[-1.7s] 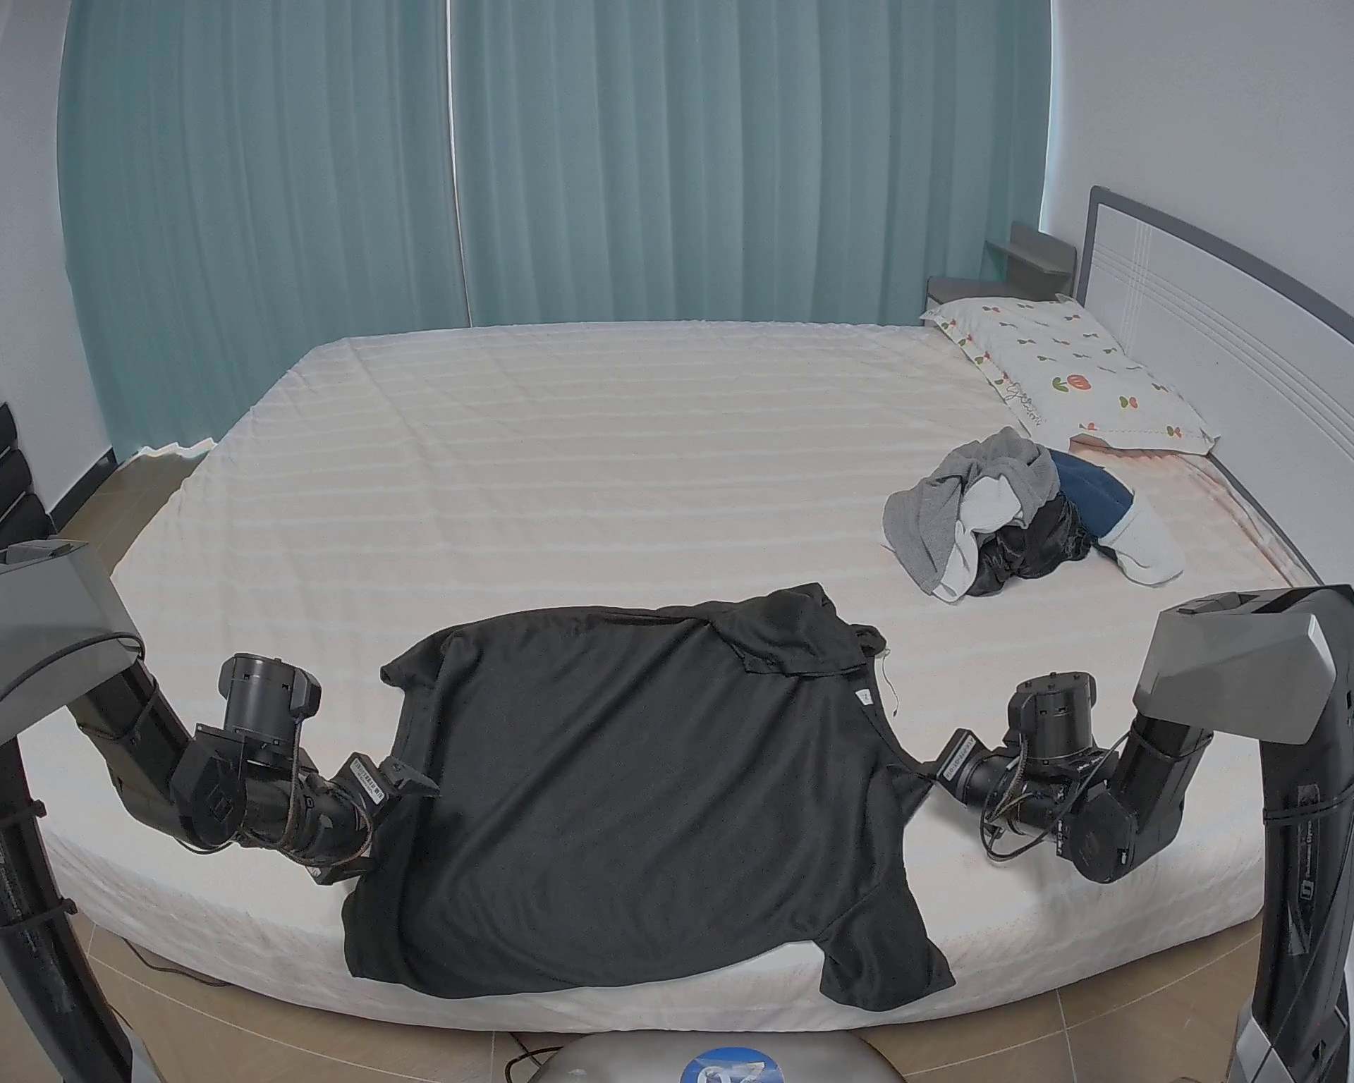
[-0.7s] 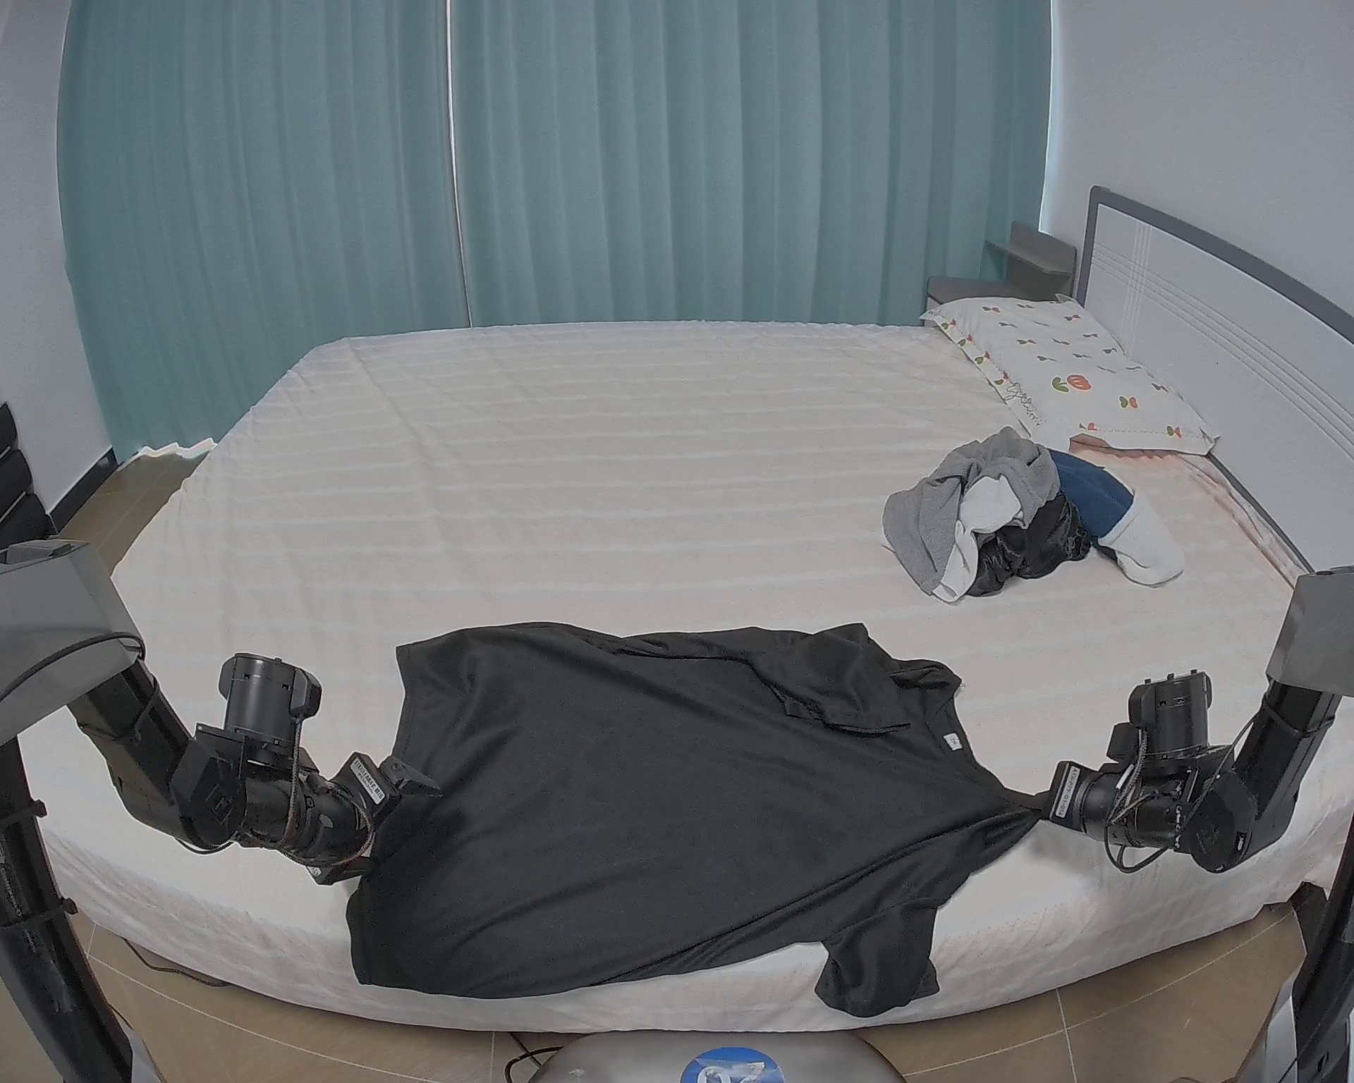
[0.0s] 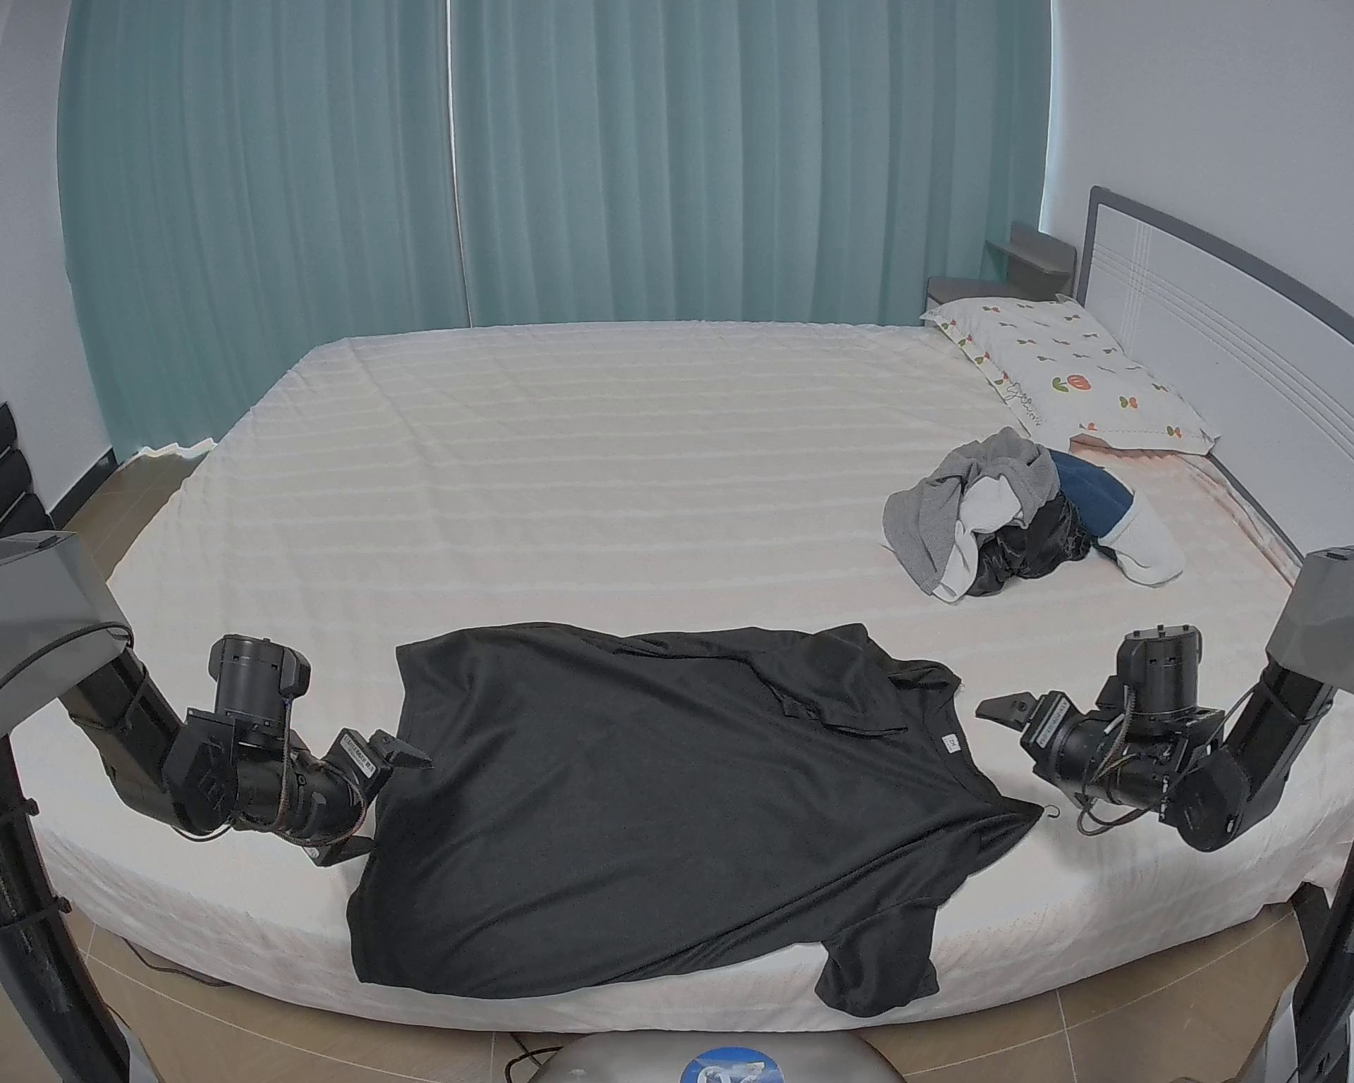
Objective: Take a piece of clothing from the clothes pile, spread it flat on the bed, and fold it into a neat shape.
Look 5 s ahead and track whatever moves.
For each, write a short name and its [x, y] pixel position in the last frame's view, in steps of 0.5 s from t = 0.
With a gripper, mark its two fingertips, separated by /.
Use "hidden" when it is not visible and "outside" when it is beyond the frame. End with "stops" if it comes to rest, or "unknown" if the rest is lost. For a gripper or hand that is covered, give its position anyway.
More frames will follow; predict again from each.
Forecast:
black T-shirt: [673, 804] [690, 806] [705, 808] [707, 811] [710, 810] [712, 802] stops
robot's right gripper: [977, 699]/[1031, 758] [893, 711]/[945, 772] [898, 680]/[946, 742] [878, 679]/[926, 735] [924, 613]/[927, 616] [928, 497]/[930, 500] [899, 517]/[906, 521] [882, 557]/[943, 591] [902, 620]/[966, 636] [964, 583]/[967, 584] [981, 580]/[1002, 591]

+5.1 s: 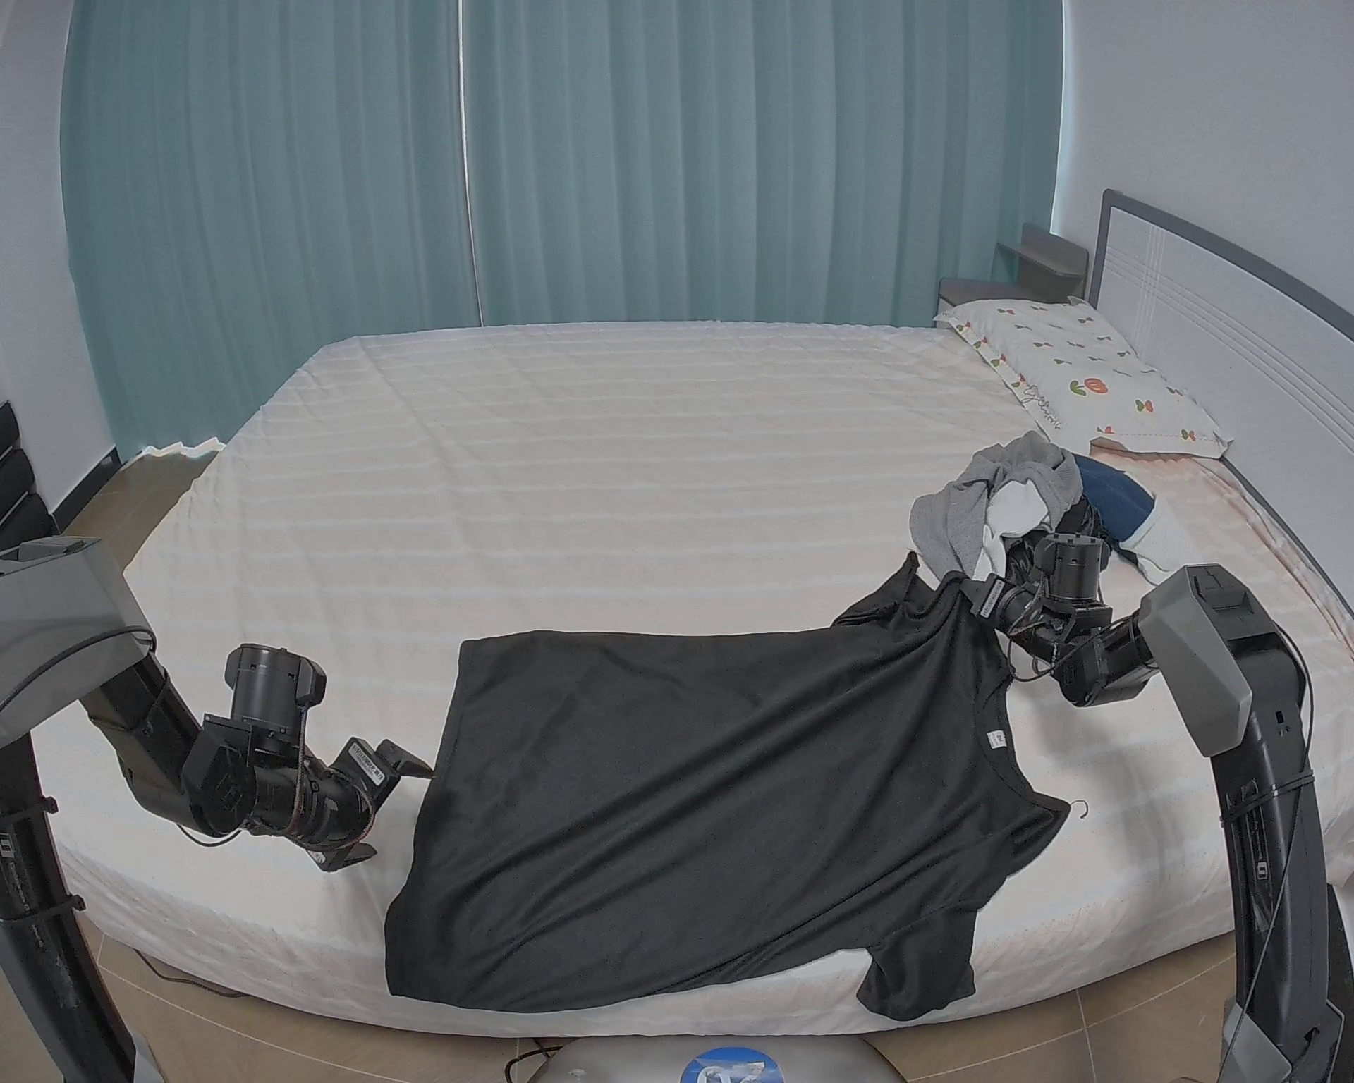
robot's left gripper: [375, 846]/[430, 771] [375, 844]/[429, 769] [377, 843]/[431, 767] [381, 837]/[433, 760] [382, 700]/[431, 619] [427, 652]/[471, 580] [440, 672]/[486, 604] [443, 677]/[486, 624] [428, 618]/[430, 614] [429, 662]/[465, 603] [450, 683]/[495, 616]
robot's right gripper: [970, 578]/[1012, 601] [989, 597]/[1043, 643] [1007, 674]/[1054, 737] [1003, 695]/[1041, 764] [1003, 695]/[1037, 765] [997, 705]/[1030, 772] stops

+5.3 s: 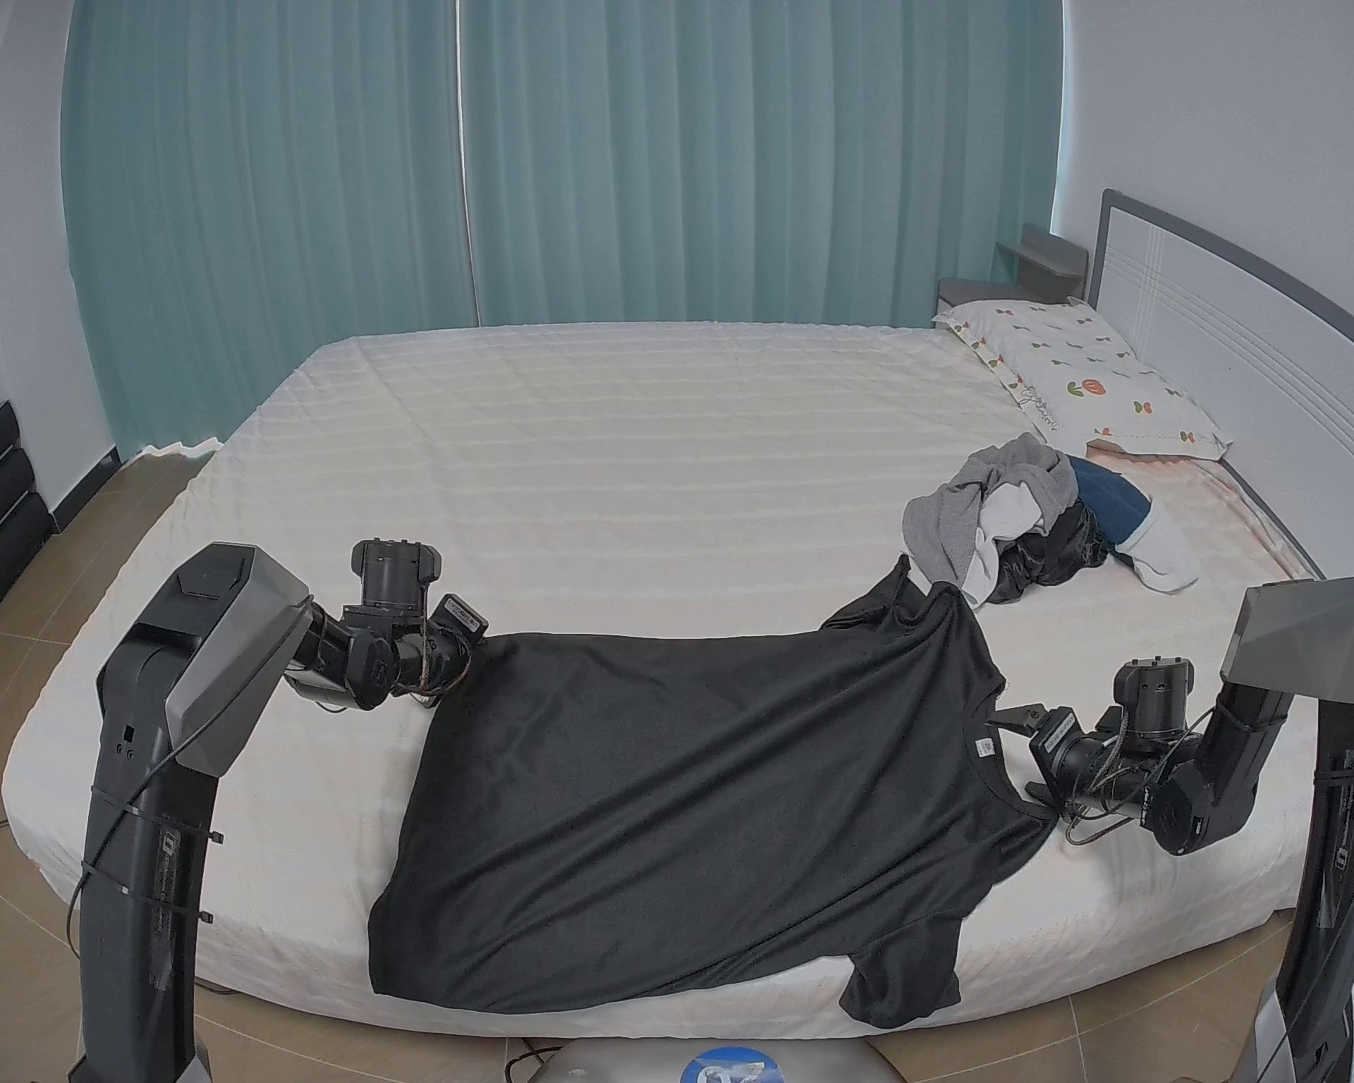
black T-shirt: [709, 806] [696, 791] [679, 776] [679, 778] [679, 779] [679, 781] [680, 755] [681, 740] stops
robot's left gripper: [467, 649]/[475, 639] [425, 586]/[428, 582] [397, 569]/[399, 565] [378, 607]/[402, 544] [357, 659]/[384, 583] [349, 732]/[381, 646] [363, 798]/[404, 714] [354, 858]/[414, 795] [368, 863]/[432, 804] [387, 828]/[390, 825] [318, 745]/[321, 740]
robot's right gripper: [995, 712]/[1029, 779] [995, 712]/[1029, 779] [993, 709]/[1027, 775] [993, 714]/[1026, 779] [1002, 713]/[1033, 780] [1011, 712]/[1040, 779] [1003, 723]/[1035, 788] [996, 731]/[1029, 794] [992, 732]/[1026, 795] [988, 739]/[1026, 798] [984, 727]/[1023, 786]

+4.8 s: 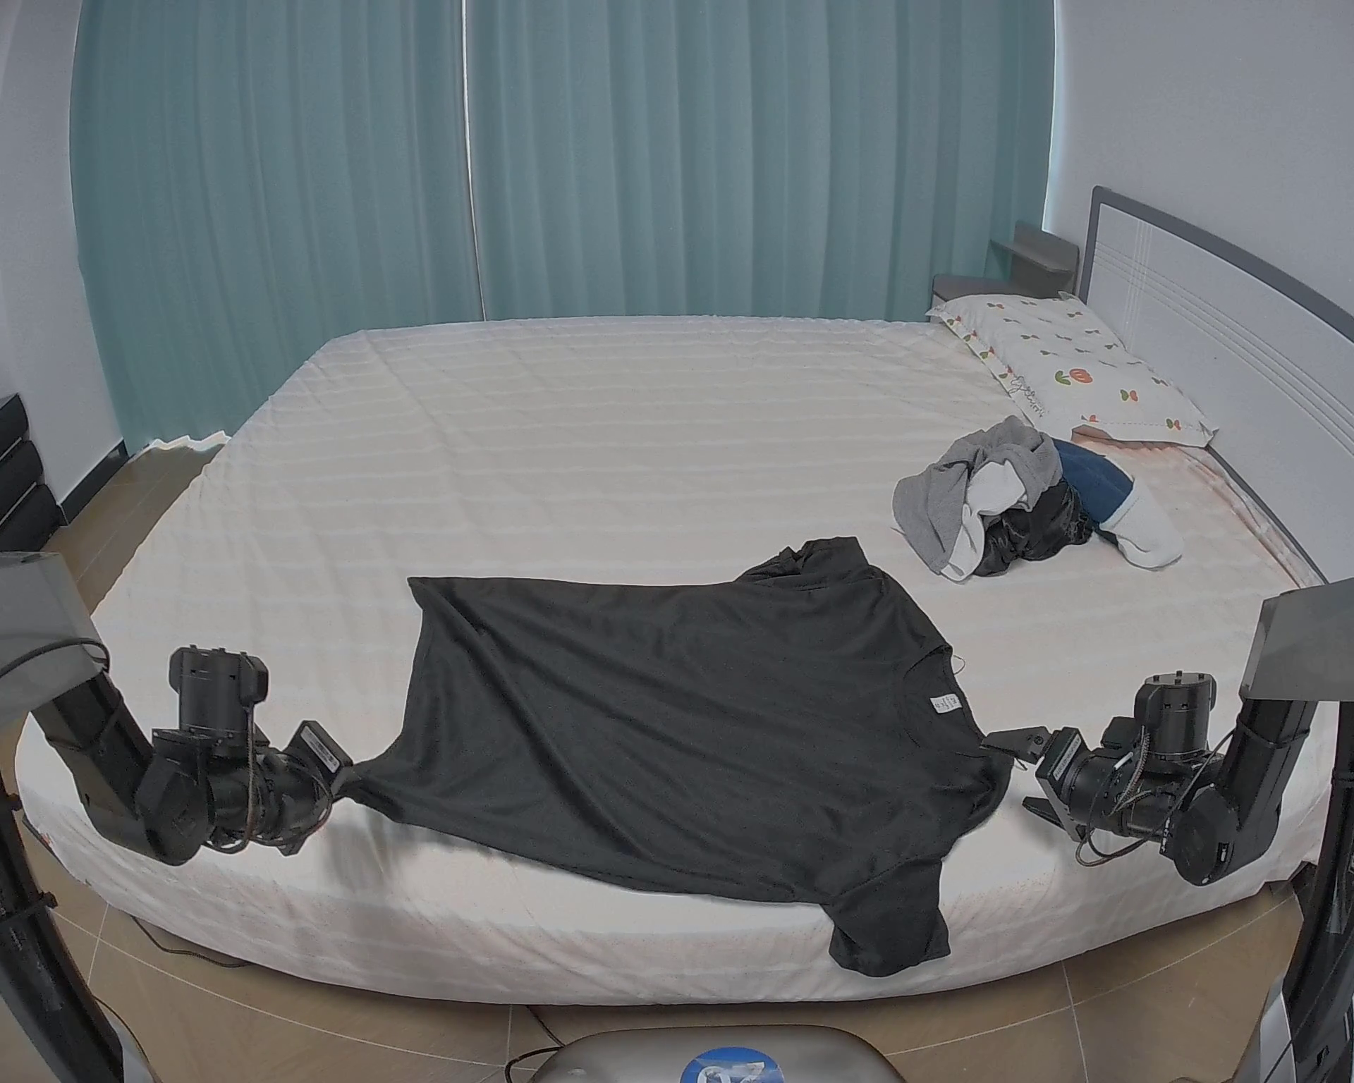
robot's left gripper: [347, 777]/[350, 772] [301, 722]/[303, 718] [293, 701]/[295, 695] [299, 716]/[301, 711] [309, 738]/[311, 732] [313, 744]/[315, 739] [317, 750]/[319, 745] [320, 754]/[322, 749] [323, 790]/[325, 786] [313, 836]/[317, 832] [311, 856]/[315, 853]
robot's right gripper: [989, 732]/[1028, 791] [970, 719]/[1011, 776] [943, 730]/[970, 760] [952, 664]/[955, 667] [935, 633]/[973, 676] [959, 685]/[1005, 734] [886, 757]/[947, 790] [938, 782]/[943, 784] [1008, 805]/[1012, 806] [1010, 840]/[1014, 841] [994, 863]/[999, 864]

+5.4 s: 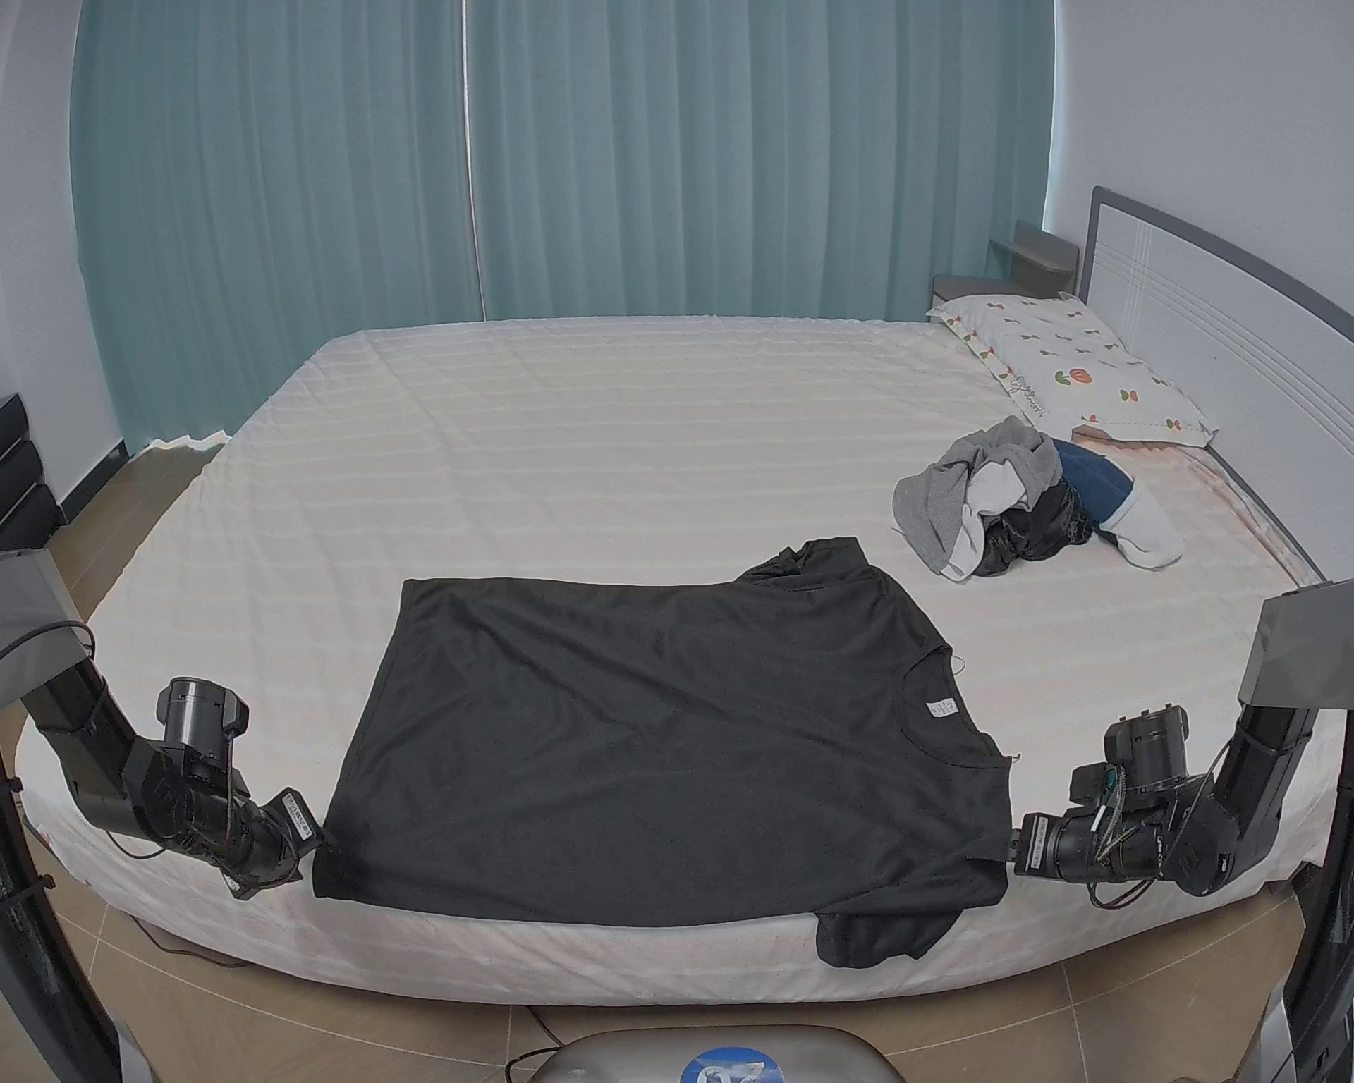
black T-shirt: [677, 753] [677, 752] [690, 764] [711, 785] [728, 806] stops
robot's left gripper: [298, 872]/[338, 842] [301, 851]/[356, 788] [294, 822]/[338, 746] [299, 822]/[339, 743] [315, 815]/[349, 728] [319, 829]/[353, 742] [319, 834]/[354, 747] [320, 837]/[354, 750] [324, 821]/[359, 735] [327, 827]/[364, 743] [327, 749]/[359, 661]
robot's right gripper: [971, 837]/[1024, 848] [997, 715]/[1033, 781] [1021, 676]/[1040, 756] [1023, 659]/[1043, 736] [989, 616]/[1016, 688] [956, 602]/[1006, 651] [967, 605]/[1022, 656] [957, 584]/[1014, 636] [938, 567]/[997, 613] [917, 602]/[969, 637] [957, 611]/[960, 614]

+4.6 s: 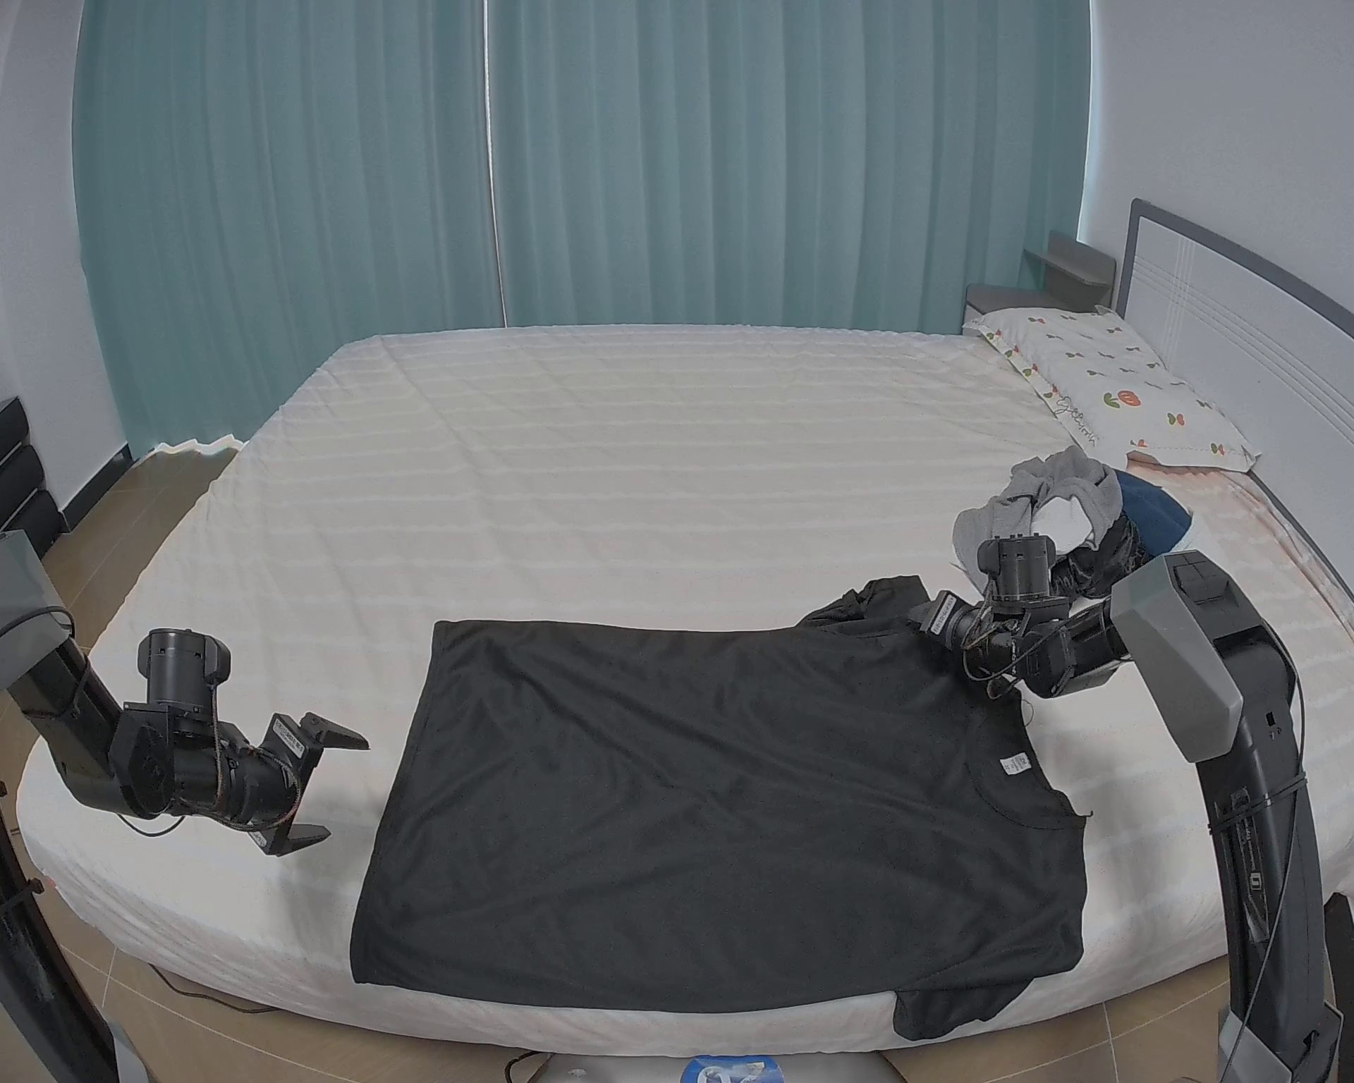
robot's left gripper: [328, 828]/[365, 743] [329, 706]/[362, 619] [399, 616]/[434, 539] [432, 650]/[474, 583] [447, 645]/[471, 608] [437, 595]/[440, 591] [419, 594]/[421, 590] [430, 595]/[432, 591] [416, 631]/[451, 565] [390, 629]/[423, 556] [377, 719]/[409, 633]
robot's right gripper: [926, 610]/[957, 631] [961, 606]/[964, 609] [965, 597]/[968, 600] [955, 598]/[958, 601] [951, 591]/[955, 594] [954, 555]/[957, 558] [950, 530]/[953, 533] [942, 570]/[946, 573] [918, 552]/[977, 593] [944, 582]/[1008, 624] [1013, 695]/[1076, 739]

